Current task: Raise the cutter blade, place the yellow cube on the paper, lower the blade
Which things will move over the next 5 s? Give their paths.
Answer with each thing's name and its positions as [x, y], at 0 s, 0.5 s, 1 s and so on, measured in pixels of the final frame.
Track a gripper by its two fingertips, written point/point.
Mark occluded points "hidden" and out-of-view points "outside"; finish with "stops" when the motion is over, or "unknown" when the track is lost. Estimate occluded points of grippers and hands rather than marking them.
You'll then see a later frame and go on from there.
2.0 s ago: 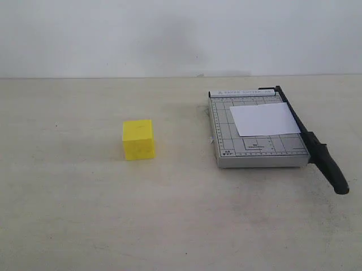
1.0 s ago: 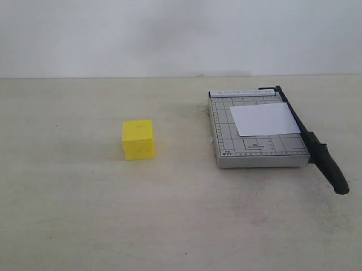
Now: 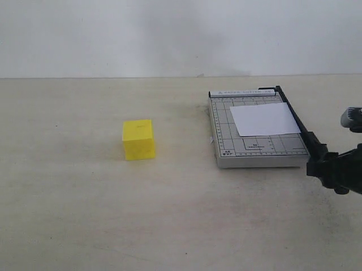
black cutter blade with handle: [315, 145] [316, 143] [325, 101] stops
robot's left gripper: outside outside outside outside outside outside outside outside [213, 89]/[215, 91] [271, 114]/[273, 115] [258, 113]/[260, 113]
robot's right gripper: [334, 156]/outside [343, 158]/[356, 159] outside outside outside outside outside outside outside outside outside

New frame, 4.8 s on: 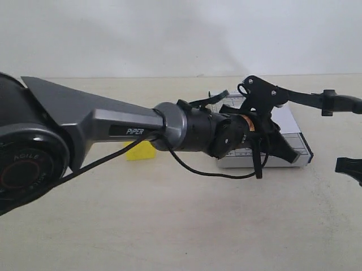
yellow cube: [139, 139] [139, 139] [139, 139] [139, 139] [139, 139] [139, 139] [139, 139] [139, 139] [147, 138] [169, 120] [237, 107]
white paper sheet: [265, 119] [266, 119] [272, 119] [281, 120] stops
robot's left gripper: [277, 131]/[278, 133] [250, 105]/[252, 105] [255, 121]/[257, 122] [264, 122]/[266, 123] [266, 114]/[268, 114] [193, 73]/[195, 73] [128, 104]/[173, 114] [115, 131]/[161, 133] [139, 126]/[167, 130] [158, 92]/[187, 105] [251, 79]/[275, 97]

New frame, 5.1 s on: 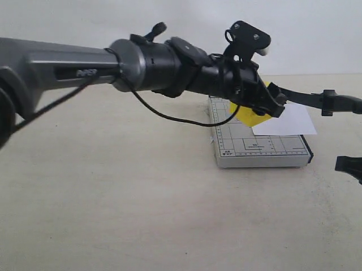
yellow cube: [252, 105] [260, 109] [268, 113] [271, 113] stops
robot's left gripper: [263, 83]/[287, 100] [283, 90]/[304, 111] [279, 96]/[300, 116] [276, 83]/[310, 110] [289, 64]/[306, 76] [267, 102]/[269, 103] [213, 99]/[215, 99] [5, 47]/[8, 48] outside outside outside

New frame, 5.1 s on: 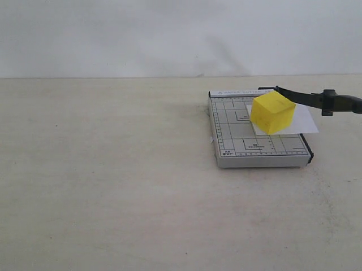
black cutter blade with handle: [325, 101] [325, 101] [325, 101] [324, 104] [321, 119] [316, 139] [315, 144] stops
robot's right gripper: outside outside outside [351, 88]/outside [357, 103]/outside [337, 164]/[350, 166] [336, 177]/outside outside outside outside outside

